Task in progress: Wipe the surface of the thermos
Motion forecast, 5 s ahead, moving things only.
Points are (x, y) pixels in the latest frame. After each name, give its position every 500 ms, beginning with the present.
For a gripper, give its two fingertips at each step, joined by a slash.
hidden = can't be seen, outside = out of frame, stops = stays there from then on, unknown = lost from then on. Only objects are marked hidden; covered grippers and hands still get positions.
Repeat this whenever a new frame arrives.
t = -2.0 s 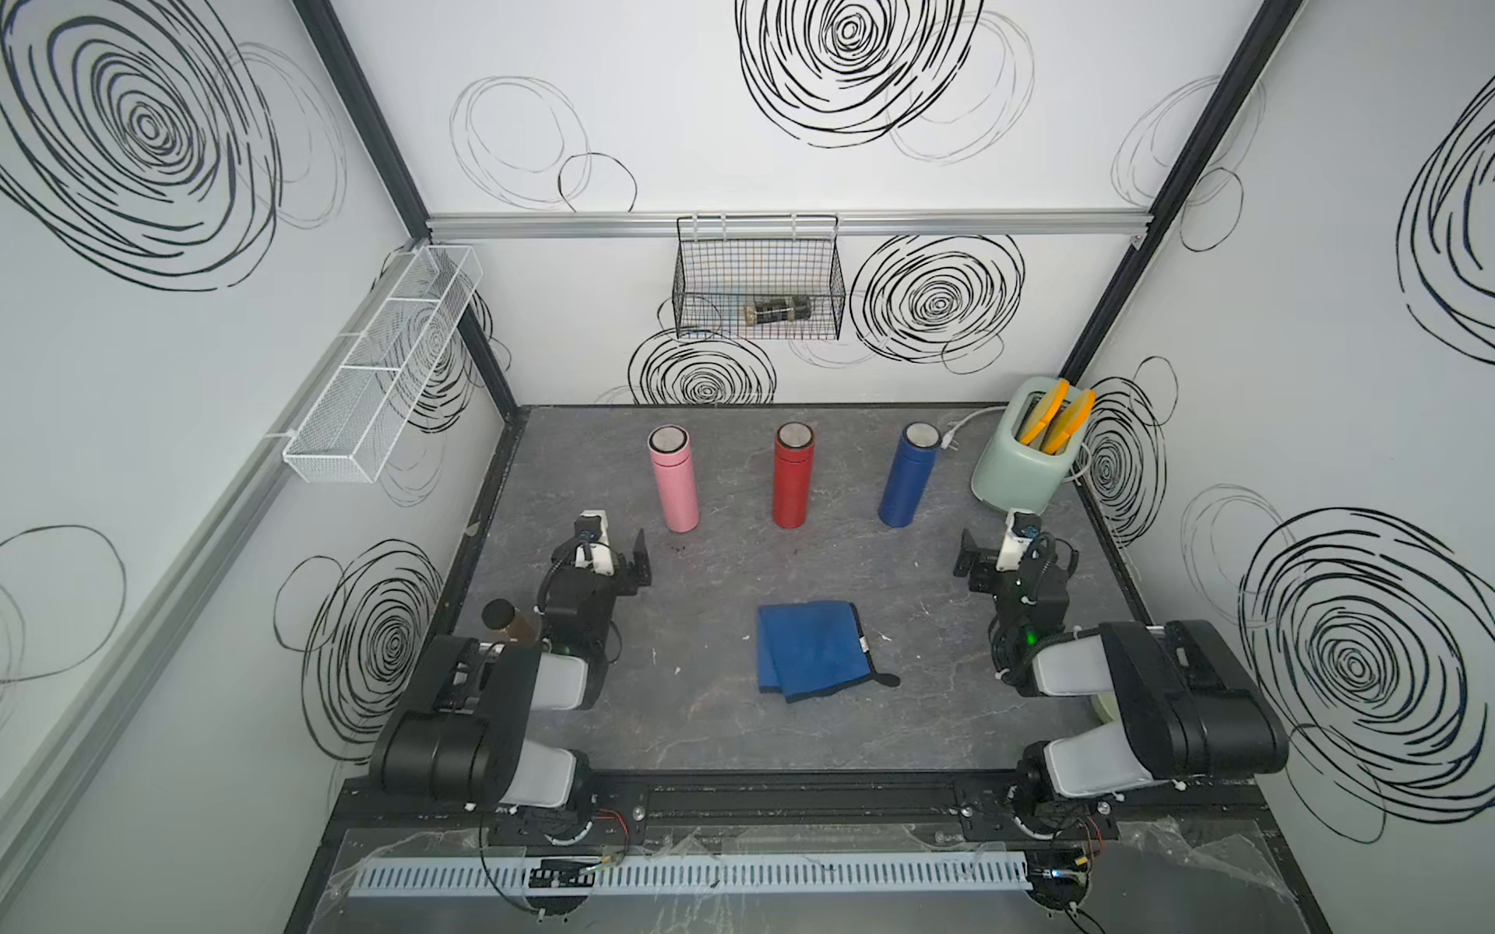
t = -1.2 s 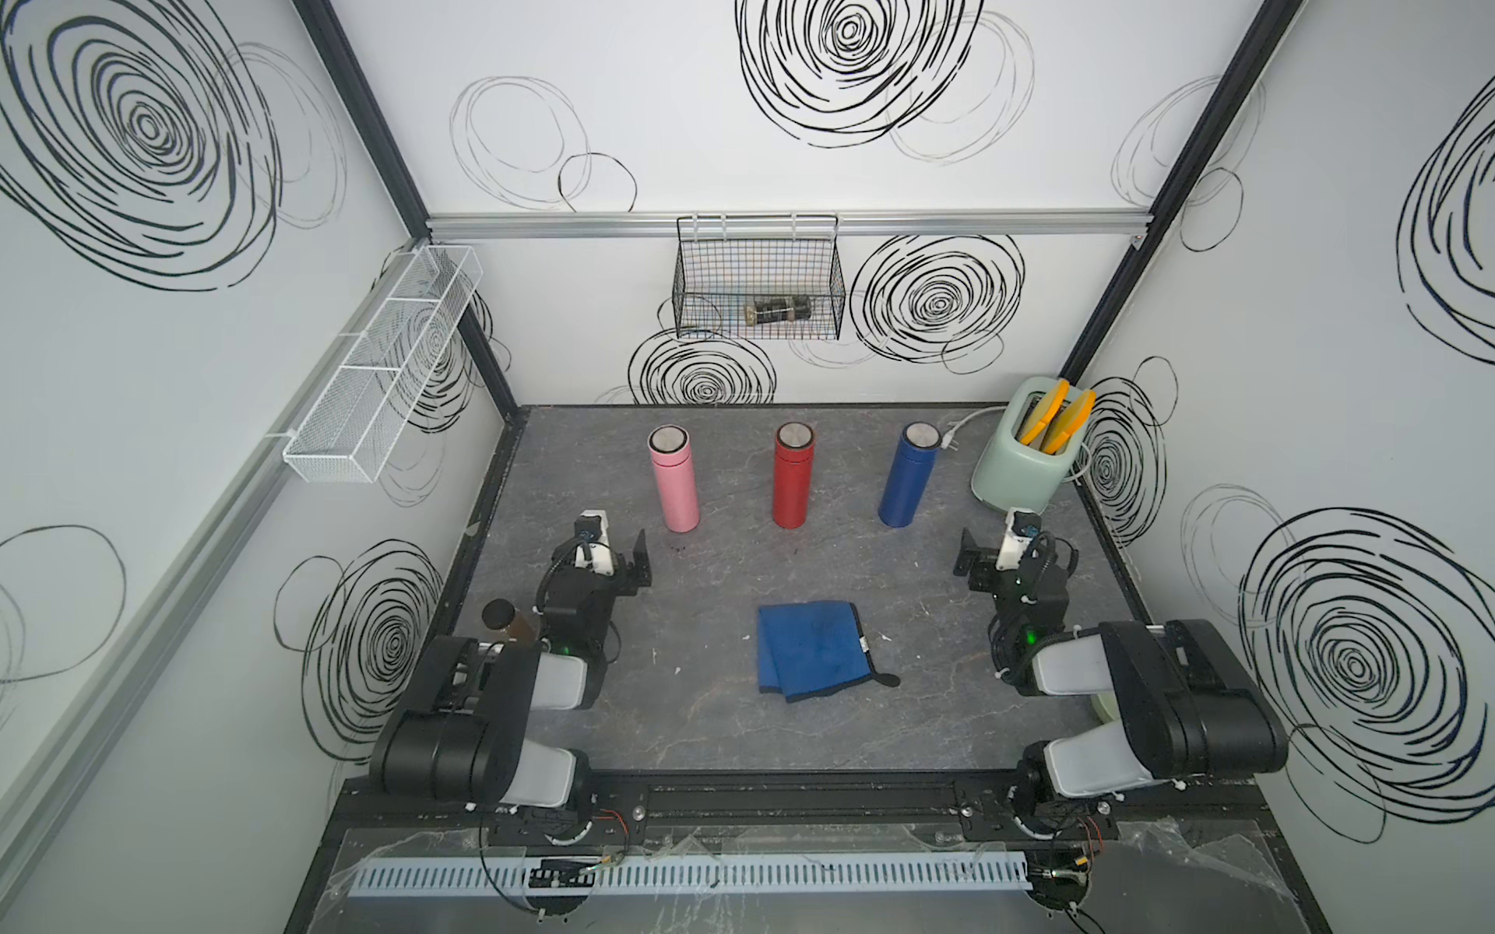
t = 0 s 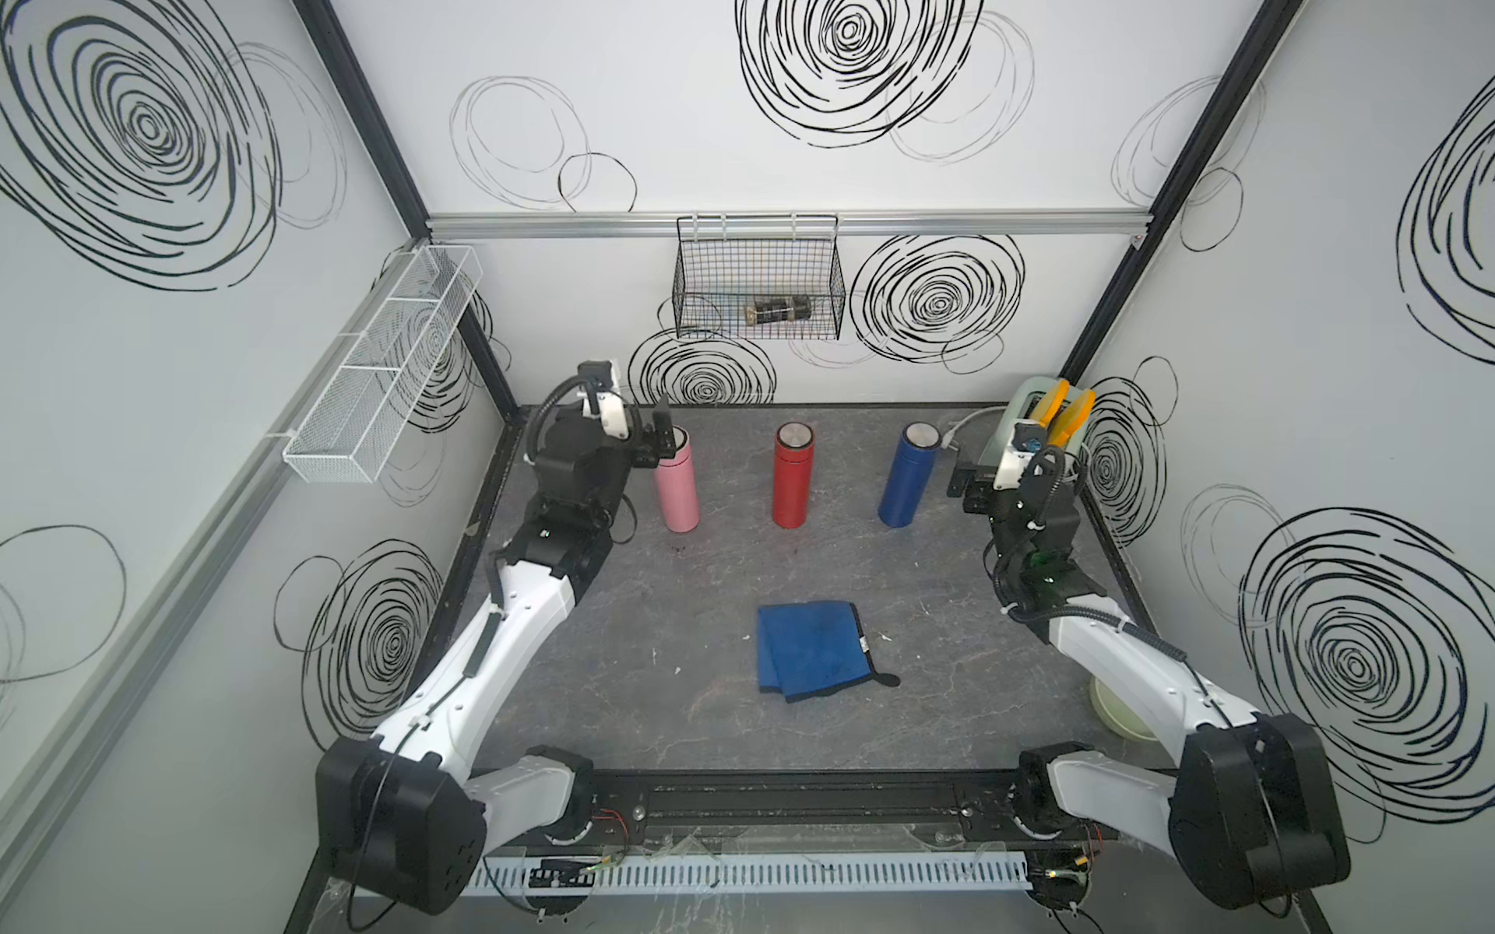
blue cloth: (813, 649) (813, 649) (813, 649) (813, 649) (813, 649) (813, 649) (813, 649) (813, 649) (804, 642) (815, 637) (825, 604)
left gripper: (600, 413)/(666, 413) (631, 388)/(694, 388) (644, 415)/(707, 415) (647, 436)/(708, 438) (647, 442)/(708, 445) (647, 442)/(707, 445) (645, 437)/(705, 439) (647, 446)/(705, 451) (647, 451)/(705, 455) stops
right gripper: (960, 455)/(1021, 458) (850, 476)/(909, 476) (815, 572)/(860, 554) (812, 612)/(847, 589) (814, 643)/(837, 611) (815, 671)/(827, 629) (813, 672)/(825, 630) (811, 675)/(820, 635) (806, 663)/(811, 642) (815, 654)/(818, 647) (831, 624)/(834, 617)

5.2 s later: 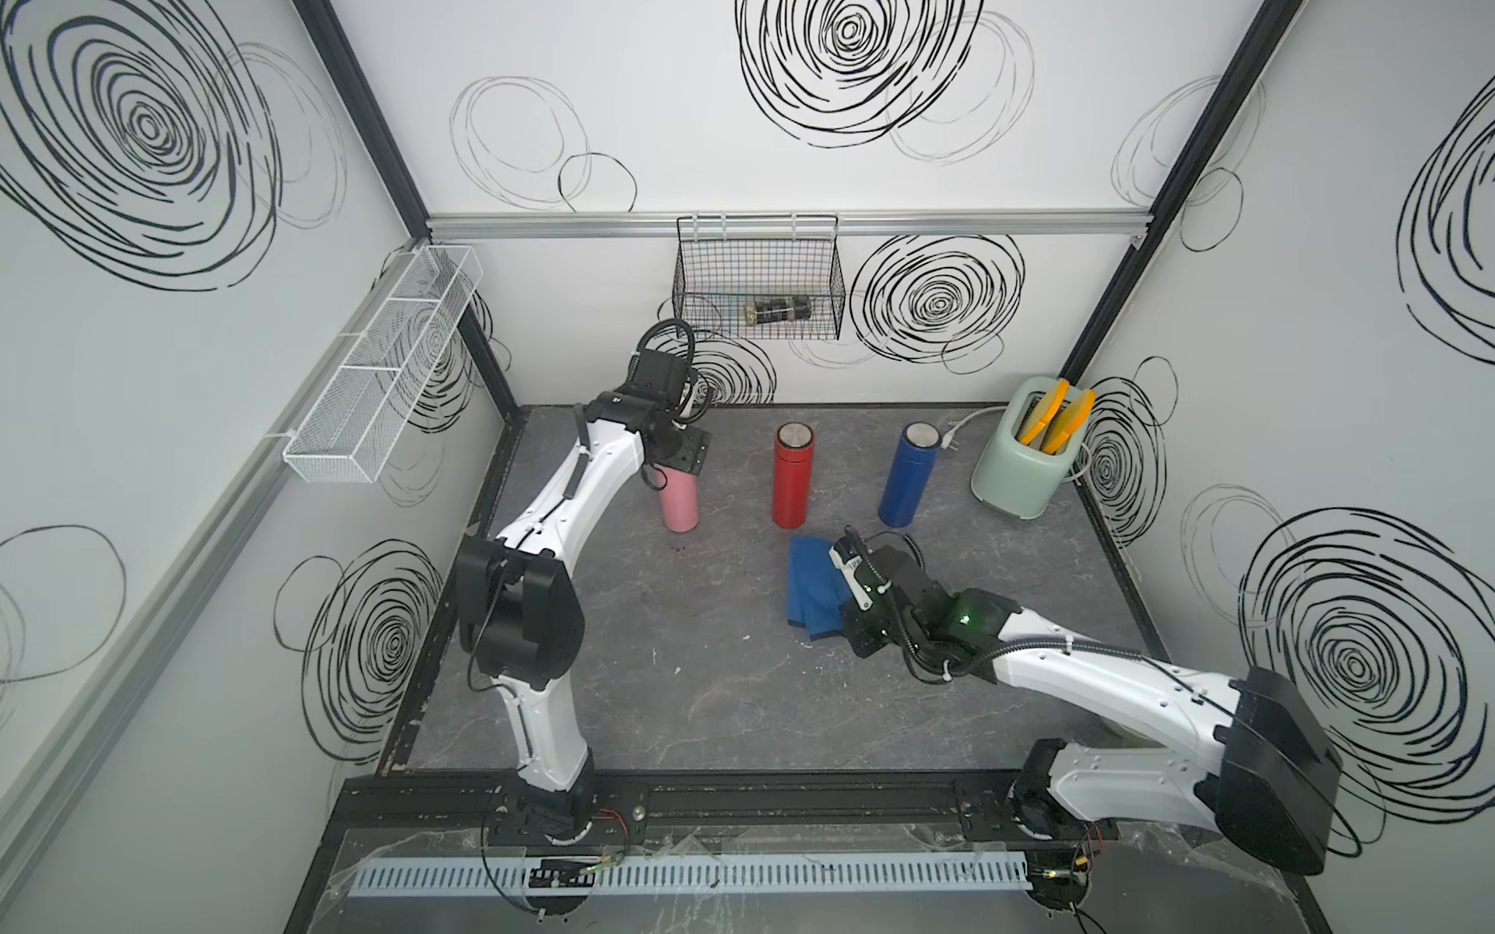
pink thermos: (677, 479) (679, 480) (679, 501) (717, 549) (737, 579) stops
blue cloth: (829, 588) (840, 577) (838, 556) (825, 542) (809, 565) (797, 588) (788, 599) (781, 594) (775, 587) (772, 601) (766, 584)
left gripper: (652, 455)/(703, 465) (658, 459)/(701, 468) (656, 479)/(701, 488) (697, 521)/(737, 539) (720, 549)/(756, 575) (722, 559)/(757, 587) (722, 559)/(758, 586) (719, 556)/(758, 580) (714, 556)/(757, 573) (713, 560)/(757, 568) (714, 569)/(758, 566)
right gripper: (839, 609)/(841, 602) (851, 600)/(854, 593) (853, 583)/(855, 576) (843, 570)/(846, 563) (828, 591)/(831, 584) (809, 613)/(811, 606) (793, 621)/(796, 614) (785, 612)/(788, 605) (774, 604)/(777, 597) stops

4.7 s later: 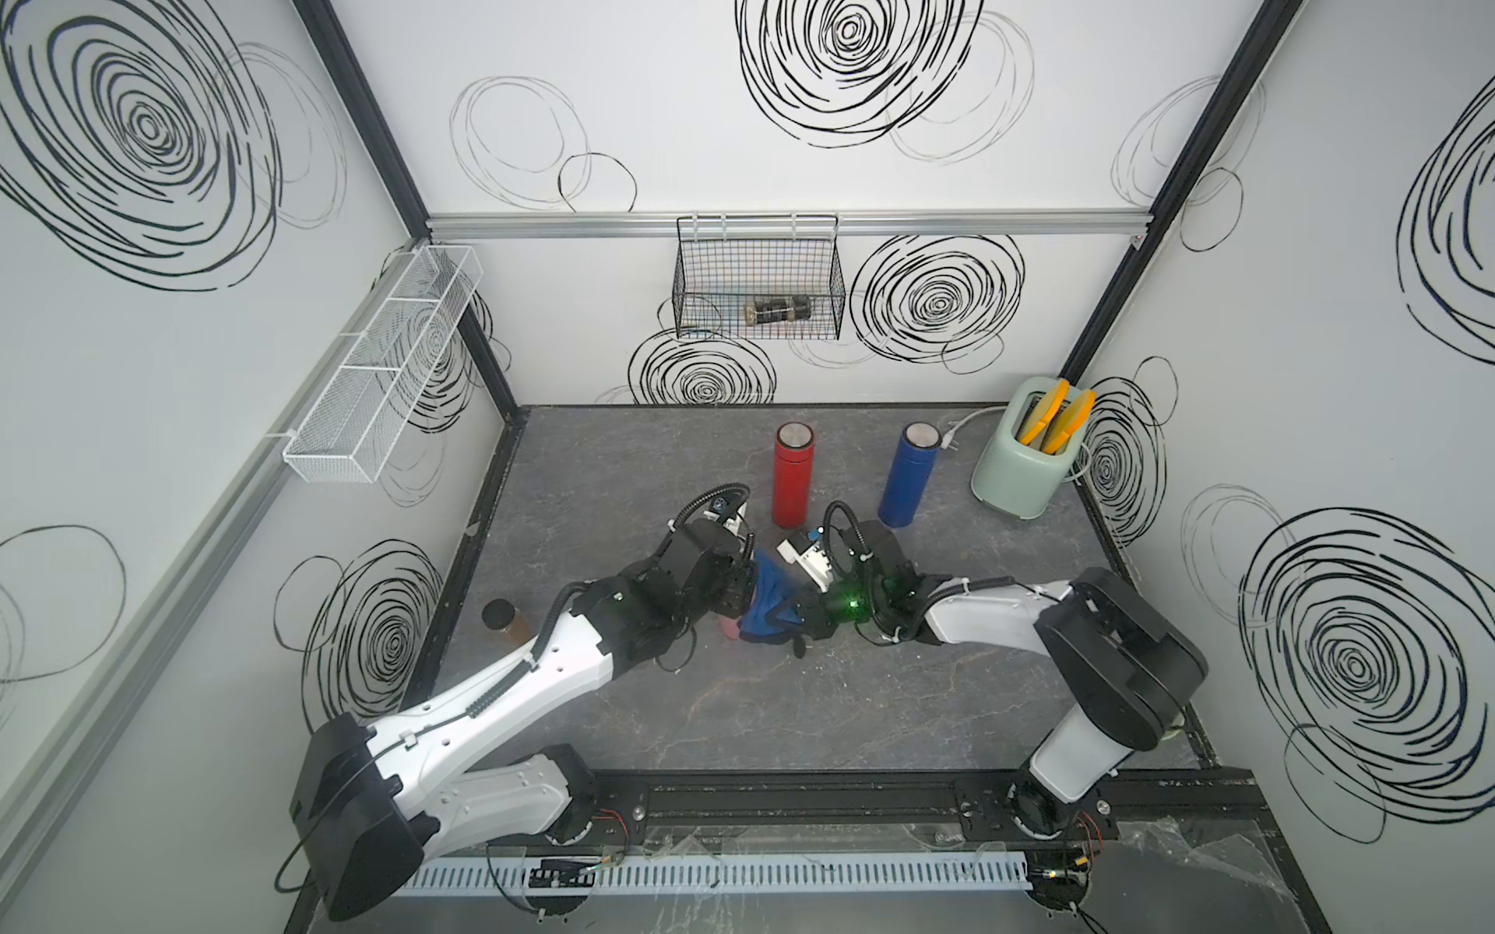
pink thermos: (733, 588) (736, 591) (743, 593) (743, 593) (743, 593) (744, 602) (744, 611) (740, 618) (736, 623) stops
blue cloth: (771, 600) (764, 576) (769, 623) (764, 609) (773, 577) (777, 586) (779, 595) (771, 592) (763, 587) (784, 627) (754, 598)
left gripper: (713, 563)/(757, 567) (715, 571)/(759, 565) (729, 577)/(769, 567) (729, 577)/(769, 567) (722, 570)/(766, 570) (728, 575)/(760, 597) (734, 581)/(752, 624) (739, 591)/(742, 639) (740, 599)/(735, 648) (744, 604)/(735, 653) (745, 612)/(732, 661)
right gripper: (773, 616)/(776, 609) (764, 601)/(767, 594) (771, 633)/(773, 626) (757, 621)/(759, 614) (770, 604)/(772, 597) (781, 610)/(782, 603) (789, 616)/(789, 609) (784, 613)/(784, 606) (779, 612)/(779, 605) (785, 645)/(783, 638) (772, 615)/(772, 608)

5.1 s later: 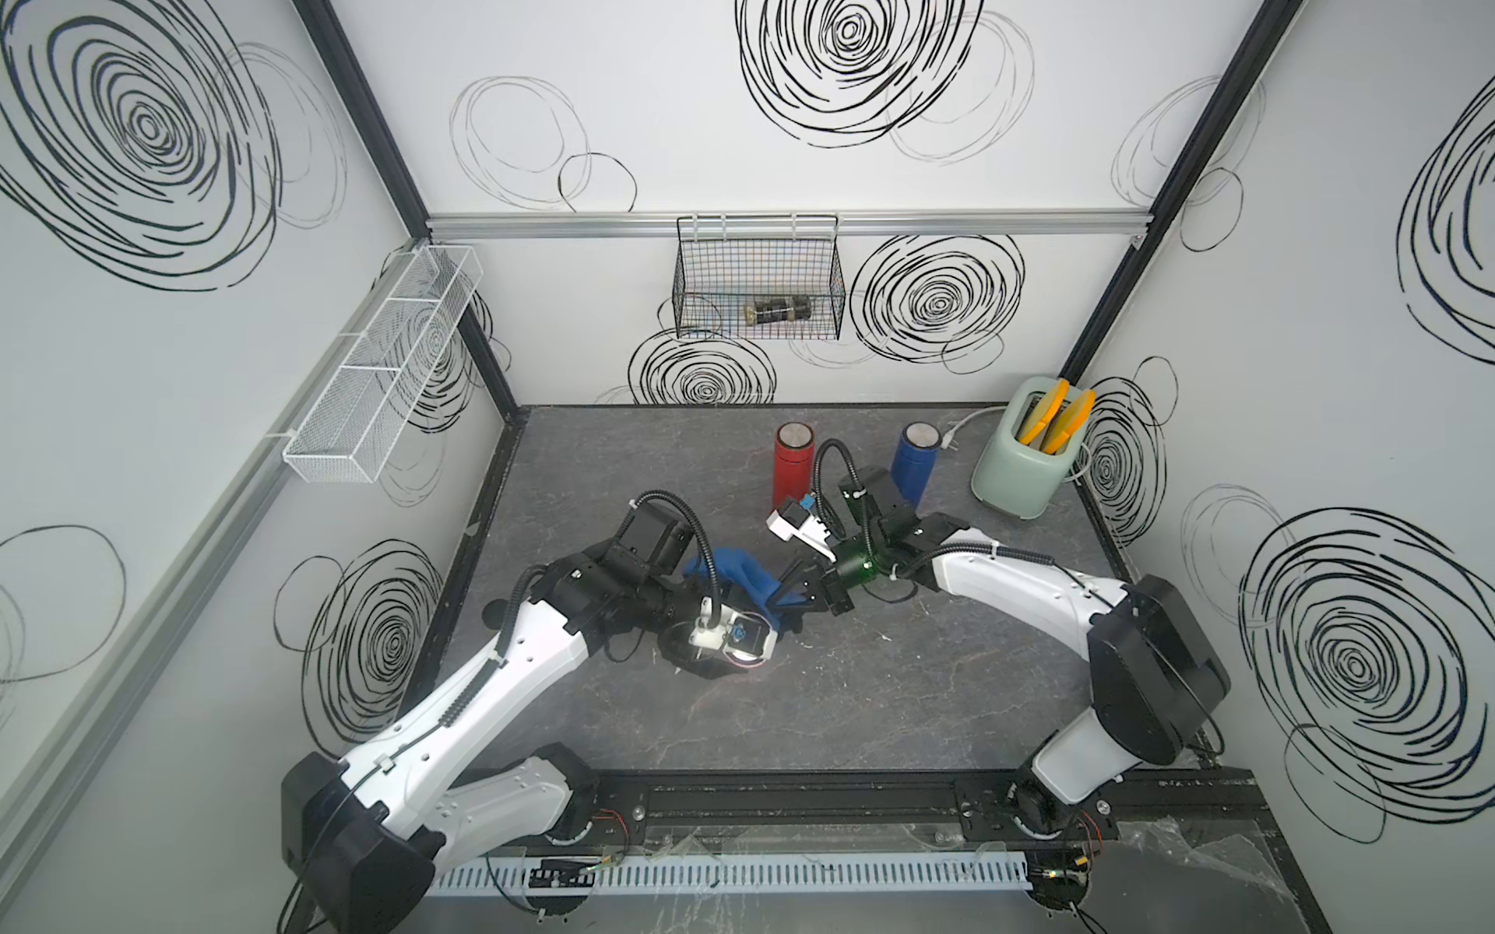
blue cloth: (745, 588) (750, 611) (753, 633) (754, 641) (749, 587) (762, 569) (786, 556) (806, 544) (811, 551) (806, 563) (804, 565)
left gripper: (745, 614)/(731, 663) (747, 634)/(728, 683) (747, 646)/(726, 695) (747, 647)/(729, 696) (747, 604)/(750, 653) (746, 595)/(766, 637) (742, 598)/(774, 632) (745, 598)/(780, 630) (747, 602)/(785, 633) (733, 593)/(792, 637) (728, 594)/(791, 642)
right gripper: (769, 605)/(769, 598) (772, 623)/(770, 616) (767, 640)/(765, 633) (764, 645)/(763, 638) (768, 604)/(768, 597) (780, 588)/(780, 581) (801, 575)/(801, 568) (818, 565)/(818, 558) (822, 572)/(822, 565) (820, 581)/(820, 574) (818, 586)/(818, 579)

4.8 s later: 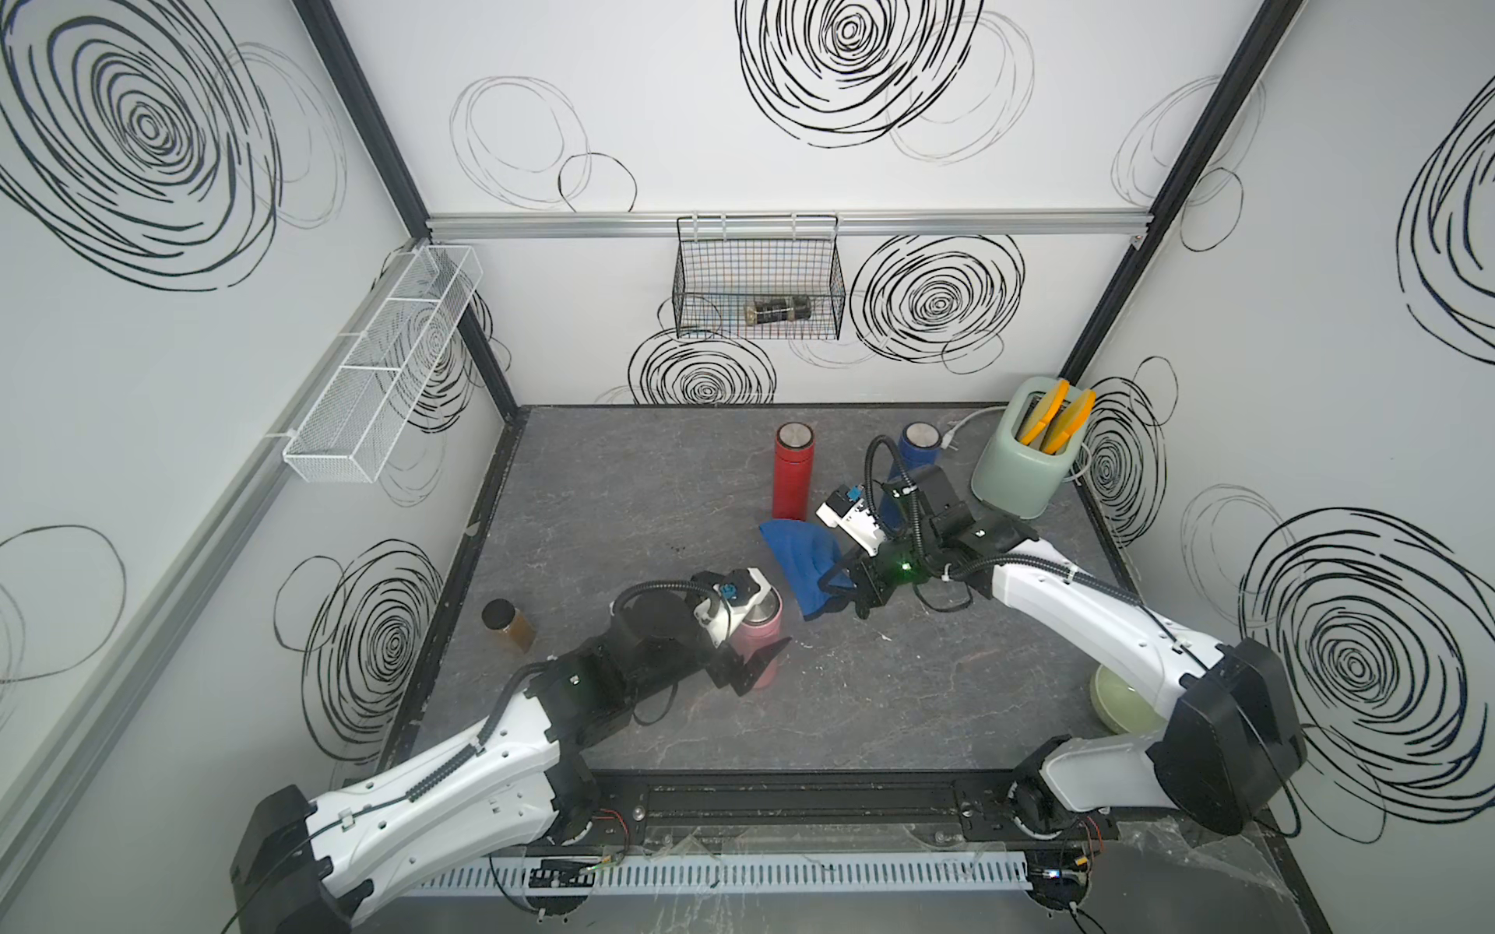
pink thermos: (759, 635) (759, 635) (759, 635) (761, 635) (760, 633) (759, 633) (755, 631) (756, 630) (755, 629) (746, 621) (723, 579)
blue cloth: (804, 565) (804, 565) (804, 567) (800, 572) (806, 567) (788, 595) (762, 580) (762, 576) (766, 577) (757, 558) (782, 533)
left gripper: (731, 595)/(792, 640) (724, 591)/(790, 644) (722, 593)/(785, 640) (732, 598)/(785, 638) (736, 600)/(783, 632) (736, 600)/(781, 630) (734, 598)/(778, 629) (733, 598)/(778, 628) (732, 594)/(776, 624) (724, 584)/(771, 609) (692, 555)/(736, 556)
right gripper: (818, 586)/(818, 579) (818, 586)/(818, 579) (818, 588)/(818, 581) (814, 592)/(814, 585) (822, 588)/(822, 581) (804, 618)/(804, 611) (775, 601)/(775, 594) (776, 597)/(776, 590) (778, 598)/(778, 591) (768, 579)/(768, 572) (791, 554)/(791, 547)

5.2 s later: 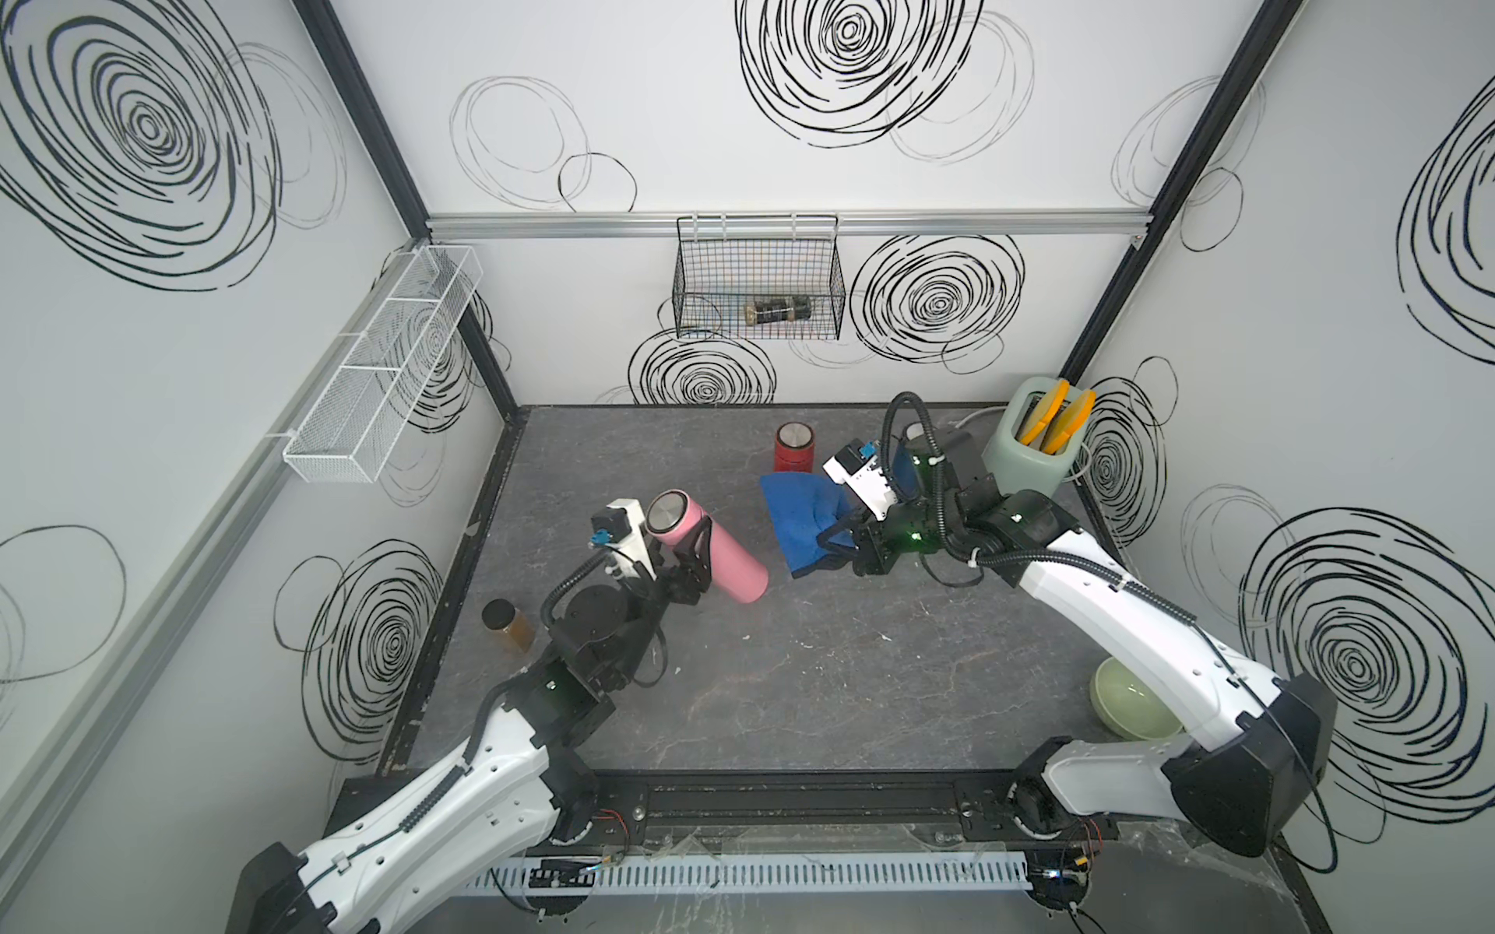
pink thermos: (708, 546) (659, 495) (642, 483) (641, 482) (638, 484) (642, 488) (645, 491) (645, 493) (641, 491) (621, 460) (648, 462)
blue cloth: (808, 521) (799, 504) (755, 489) (742, 468) (734, 447) (736, 443) (739, 448) (743, 482) (748, 502) (789, 566) (811, 609)
left gripper: (668, 535)/(708, 518) (600, 493)/(614, 467) (571, 489)/(579, 461) (572, 492)/(579, 464) (573, 498)/(577, 470) (575, 499)/(580, 471) (577, 501)/(582, 473) (577, 504)/(584, 476) (574, 497)/(582, 469) (570, 457)/(590, 427) (612, 451)/(641, 427)
right gripper: (818, 542)/(818, 535) (808, 525)/(808, 518) (762, 513)/(762, 506) (748, 493)/(748, 486) (741, 473)/(741, 466) (745, 468)/(745, 461) (749, 473)/(749, 466) (752, 503)/(752, 496) (753, 523)/(753, 516) (796, 584)/(796, 577) (821, 623)/(821, 616)

